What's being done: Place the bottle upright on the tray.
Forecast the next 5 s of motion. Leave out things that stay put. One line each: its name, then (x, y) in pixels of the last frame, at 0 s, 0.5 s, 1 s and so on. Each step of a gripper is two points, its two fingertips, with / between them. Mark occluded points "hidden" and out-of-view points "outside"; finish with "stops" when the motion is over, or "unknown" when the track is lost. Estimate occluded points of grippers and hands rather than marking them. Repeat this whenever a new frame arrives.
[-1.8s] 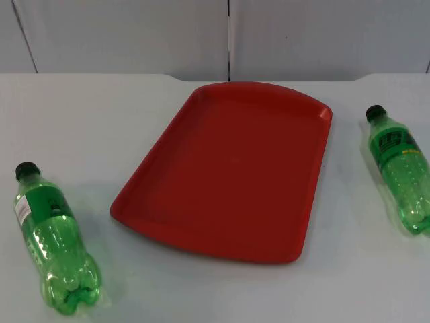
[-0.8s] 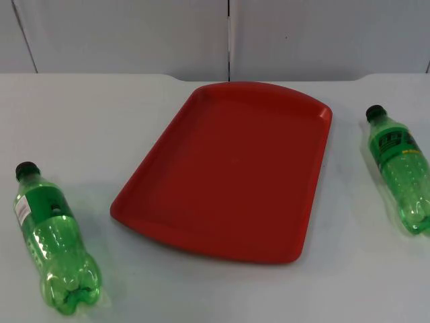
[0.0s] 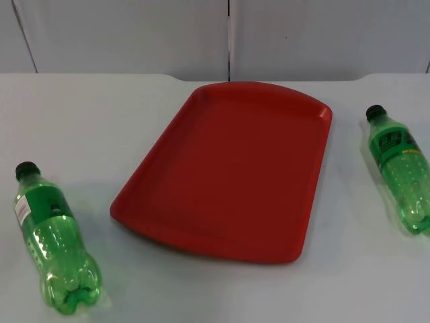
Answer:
green plastic soda bottle: (53, 238) (53, 238) (53, 238) (53, 238) (53, 238) (53, 238) (53, 238) (49, 238) (49, 218) (37, 93) (28, 1)
robot's left gripper: outside outside outside/(19, 129) outside/(56, 137) outside/(58, 174) (13, 221)/(79, 195) (18, 237)/(82, 211) (28, 235)/(65, 221) (29, 217)/(65, 204) (21, 35)/(56, 20) outside

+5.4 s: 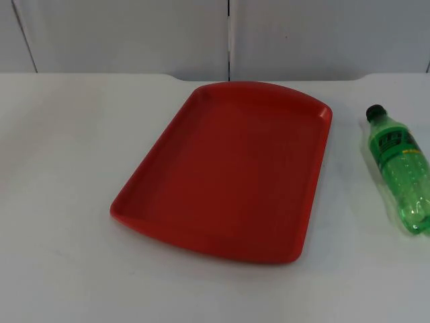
green plastic soda bottle: hidden hidden (163, 7) (190, 35) (208, 56) (213, 67) (217, 78) (218, 82) stops
robot's left gripper: outside outside outside outside/(220, 1) (206, 25)/(230, 31) (213, 52)/(235, 60) (209, 52)/(246, 66) (209, 52)/(250, 69) (199, 59)/(236, 77) (185, 84)/(208, 109) (147, 57)/(162, 80)

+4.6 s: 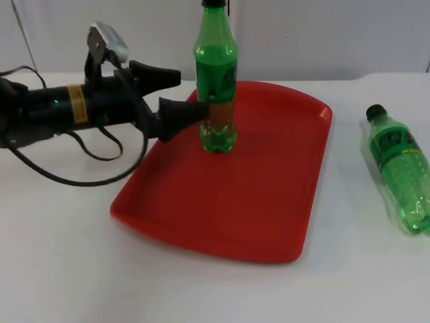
robot's left gripper: (179, 82)/(200, 108) (135, 38)/(150, 55) outside outside outside stops

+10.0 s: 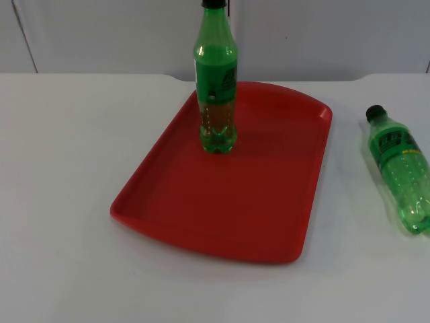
green plastic soda bottle: (403, 170) (403, 170) (403, 170) (403, 170) (403, 170) (403, 170) (403, 170) (403, 170) (403, 170) (402, 168) (405, 133)
robot's right gripper: outside outside outside outside (413, 39)/outside (389, 119)/outside (372, 151)/(426, 151) (362, 159)/(415, 162) (360, 158)/(413, 165) (370, 161)/(399, 166) (373, 150)/(401, 154)

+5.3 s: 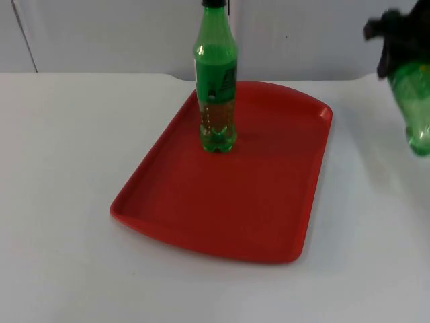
green plastic soda bottle: (413, 84) (416, 32) (384, 1) (313, 1) (272, 14) (241, 47) (213, 74) (191, 93) (192, 111) (193, 114) (193, 117)
robot's right gripper: (383, 78)/(412, 81) outside outside outside outside outside (180, 47)/(209, 33) (164, 76)/(191, 63) (165, 103)/(191, 89) (165, 103)/(191, 89) (164, 109)/(193, 92)

